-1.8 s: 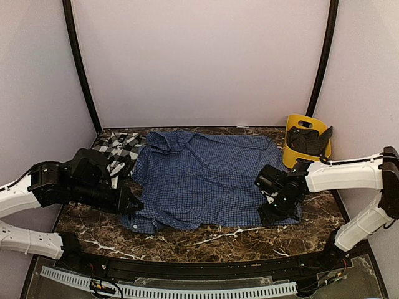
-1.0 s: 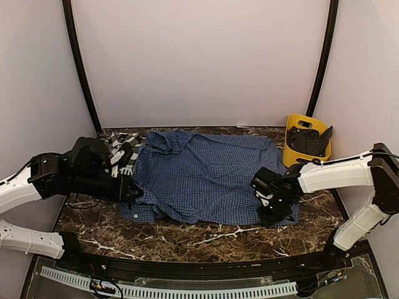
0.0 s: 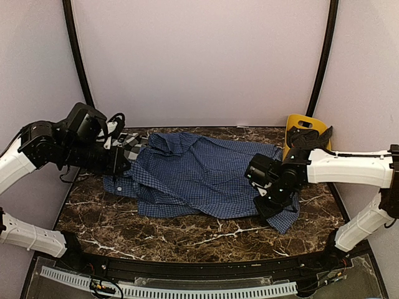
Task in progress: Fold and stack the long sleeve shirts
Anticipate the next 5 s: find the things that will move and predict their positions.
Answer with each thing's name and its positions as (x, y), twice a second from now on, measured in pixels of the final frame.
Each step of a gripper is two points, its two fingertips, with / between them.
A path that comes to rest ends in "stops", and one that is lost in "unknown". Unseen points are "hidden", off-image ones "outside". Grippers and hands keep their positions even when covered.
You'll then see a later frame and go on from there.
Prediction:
blue checked long sleeve shirt: (205, 179) (209, 176) (209, 174) (208, 173) (208, 172) (208, 171) (209, 171) (209, 172) (209, 172) (212, 174) (213, 175)
robot's left gripper: (129, 166)/(129, 166) (145, 139)/(146, 139) (149, 133)/(150, 133) (152, 133)/(152, 133) (147, 133)/(147, 133) (144, 136)/(144, 136) (150, 135)/(154, 135) (148, 137)/(158, 137) (140, 194)/(151, 193) (144, 200)/(151, 199) (150, 201)/(150, 201)
robot's right gripper: (265, 214)/(265, 214) (268, 190)/(276, 186) (259, 199)/(274, 193) (269, 213)/(276, 210) (283, 201)/(283, 201) (284, 176)/(289, 174) (274, 171)/(284, 168) (246, 183)/(255, 179) (236, 196)/(245, 193) (247, 200)/(255, 198) (247, 200)/(256, 198)

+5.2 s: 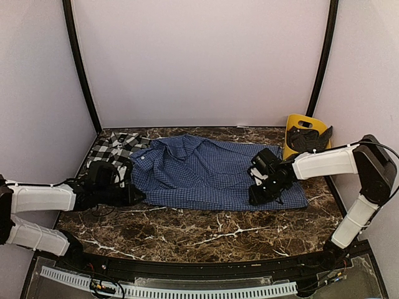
robot's left gripper: (145, 197)/(145, 196) (136, 211)/(139, 210) (133, 184)/(145, 182) (132, 172)/(145, 169) (136, 167)/(147, 165) (136, 169)/(143, 168) (129, 161)/(140, 159) (126, 163)/(138, 162) (130, 165)/(139, 164) (135, 160)/(135, 159) (126, 114)/(127, 114)
robot's right gripper: (250, 202)/(259, 199) (254, 205)/(264, 202) (254, 200)/(263, 197) (254, 200)/(264, 197) (254, 200)/(264, 197) (254, 201)/(263, 198) (254, 203)/(263, 199) (254, 204)/(263, 201) (255, 204)/(264, 201) (255, 204)/(264, 201) (255, 196)/(263, 192)

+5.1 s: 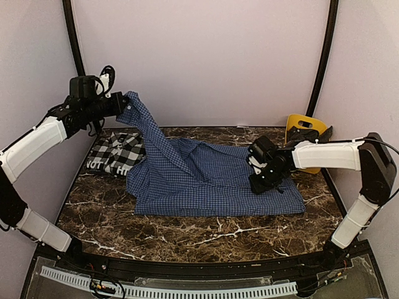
robot's left gripper: (127, 101)/(128, 101) (150, 104)/(151, 104) (153, 118)/(153, 117) (165, 143)/(165, 143) (169, 146)/(169, 146) (176, 146)/(176, 145) (179, 145)/(179, 144) (178, 151)/(178, 150) (178, 151)/(178, 149) (170, 149)/(175, 141) (158, 165)/(169, 168)
robot's right gripper: (253, 190)/(262, 187) (240, 176)/(249, 173) (239, 177)/(247, 174) (221, 177)/(229, 175) (204, 179)/(215, 175) (171, 177)/(184, 166) (172, 177)/(185, 162) (171, 167)/(182, 154) (182, 161)/(182, 161) (214, 144)/(214, 144) (224, 148)/(224, 148)

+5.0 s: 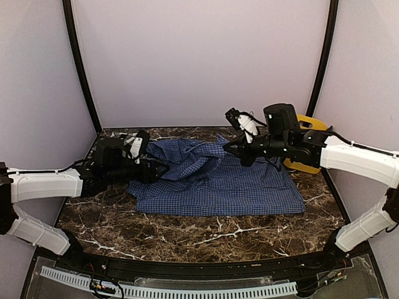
robot's left gripper: (158, 165)/(169, 168) (169, 172)/(179, 182) (182, 169)/(186, 173) (176, 162)/(177, 163) (168, 161)/(177, 171) (177, 173)/(181, 178) (168, 162)/(169, 162) (162, 157)/(163, 158) (164, 160)/(166, 161) (164, 171)/(171, 180) (171, 170)/(177, 180)
robot's right gripper: (224, 148)/(224, 148) (225, 146)/(225, 146) (226, 139)/(226, 139) (225, 127)/(225, 127) (225, 122)/(225, 122) (225, 120)/(226, 120) (224, 121)/(224, 121) (223, 119)/(223, 119) (225, 127)/(225, 127) (233, 170)/(233, 170) (240, 180)/(240, 180)

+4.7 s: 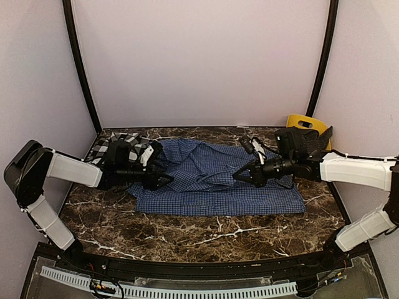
robot's left gripper: (167, 170)/(173, 180) (171, 168)/(177, 176) (167, 167)/(176, 173) (165, 169)/(175, 174) (163, 170)/(173, 175) (160, 170)/(171, 175) (156, 164)/(168, 168) (159, 171)/(169, 177) (162, 167)/(174, 176) (167, 166)/(169, 168) (164, 172)/(166, 173)
robot's right gripper: (234, 176)/(234, 176) (247, 181)/(248, 181) (240, 186)/(253, 184) (208, 190)/(224, 184) (226, 197)/(235, 190) (231, 161)/(231, 160) (225, 124)/(226, 124) (217, 125)/(218, 125) (214, 121)/(214, 121) (220, 120)/(220, 120) (231, 149)/(231, 149)

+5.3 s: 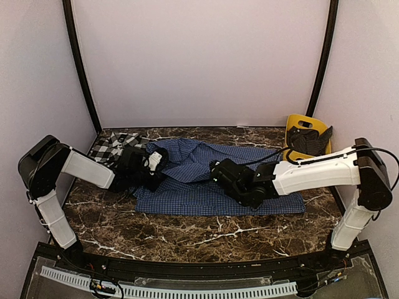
robot's left gripper: (163, 176)/(166, 177) (162, 175)/(167, 179) (163, 176)/(170, 182) (163, 175)/(170, 181) (163, 174)/(169, 181) (163, 174)/(169, 181) (162, 174)/(169, 181) (162, 175)/(168, 181) (163, 178)/(169, 185) (162, 177)/(169, 185) (161, 174)/(168, 182)
robot's right gripper: (238, 177)/(238, 176) (235, 206)/(242, 198) (233, 201)/(252, 189) (243, 180)/(257, 181) (244, 198)/(254, 199) (243, 203)/(255, 204) (243, 203)/(250, 204) (251, 192)/(251, 192) (268, 178)/(268, 178) (266, 180)/(268, 180) (258, 179)/(269, 182)

